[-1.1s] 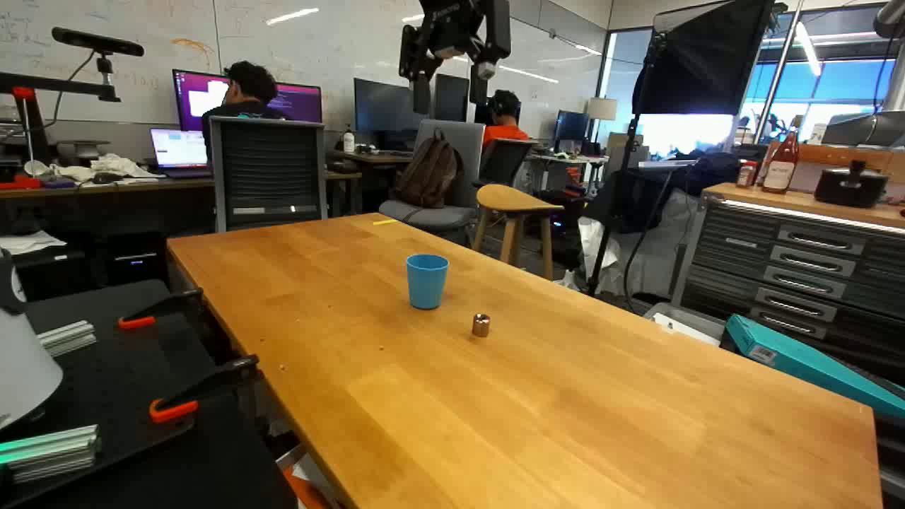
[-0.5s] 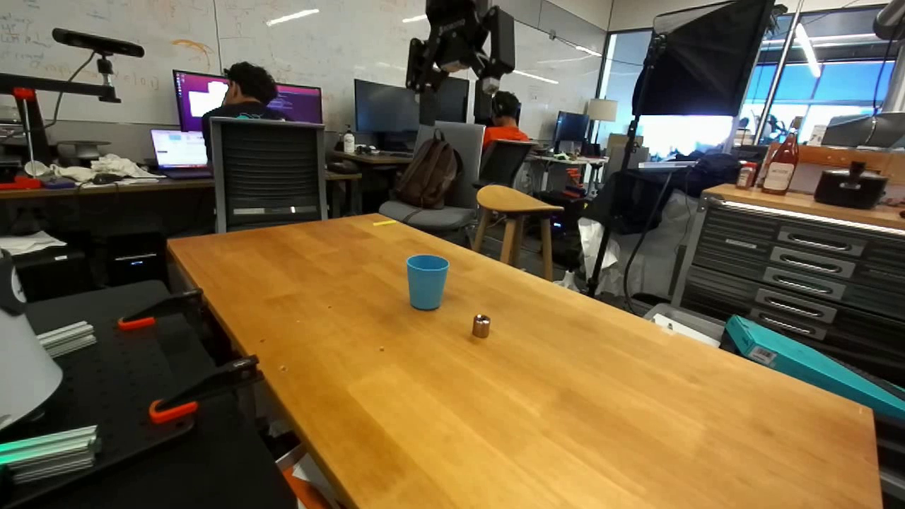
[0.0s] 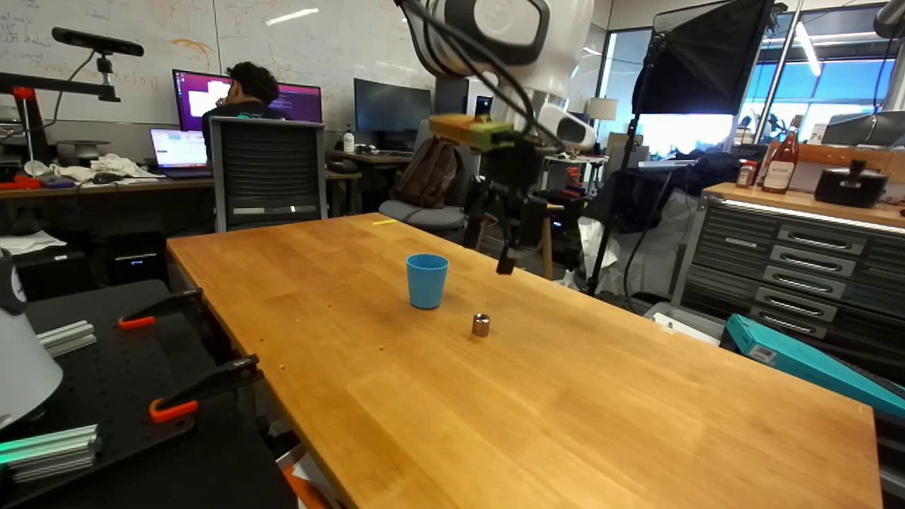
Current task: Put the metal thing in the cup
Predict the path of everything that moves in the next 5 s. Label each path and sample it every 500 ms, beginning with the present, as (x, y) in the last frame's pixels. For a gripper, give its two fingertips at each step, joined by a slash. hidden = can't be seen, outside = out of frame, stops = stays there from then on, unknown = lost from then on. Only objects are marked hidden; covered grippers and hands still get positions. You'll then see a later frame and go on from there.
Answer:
small metal cylinder: (481, 325) (481, 325) (481, 325) (481, 325) (481, 325) (474, 328) (485, 272) (451, 241) (432, 243) (426, 256) hidden
gripper: (503, 274)/(470, 250) (524, 352)/(498, 319) (506, 354)/(485, 320) (480, 358)/(464, 322) (486, 340)/(473, 313) (474, 336)/(469, 324) (488, 287)/(482, 275) (450, 240)/(445, 228) (427, 247)/(423, 235) (426, 265)/(422, 254) (436, 264)/(430, 250)

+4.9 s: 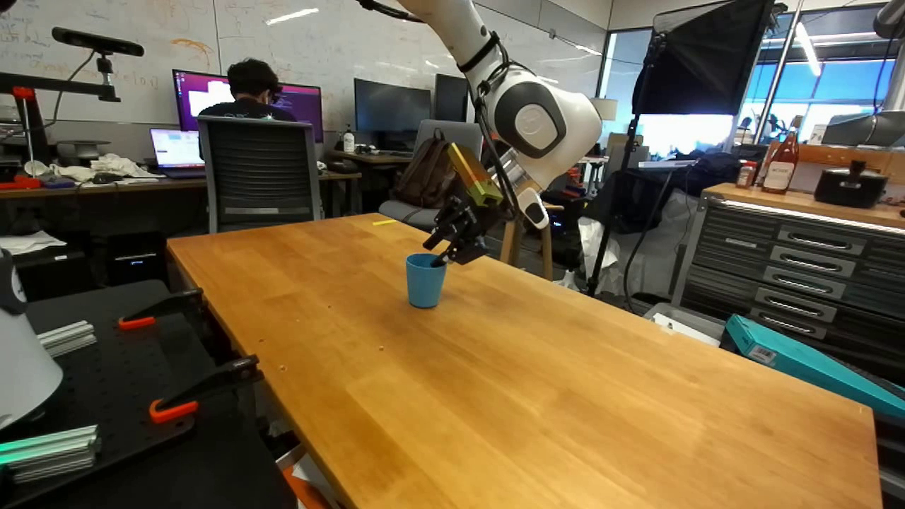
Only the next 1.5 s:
gripper: (434, 269)/(426, 250) (441, 243)/(441, 243) (480, 208)/(463, 194) (508, 150)/(467, 135)

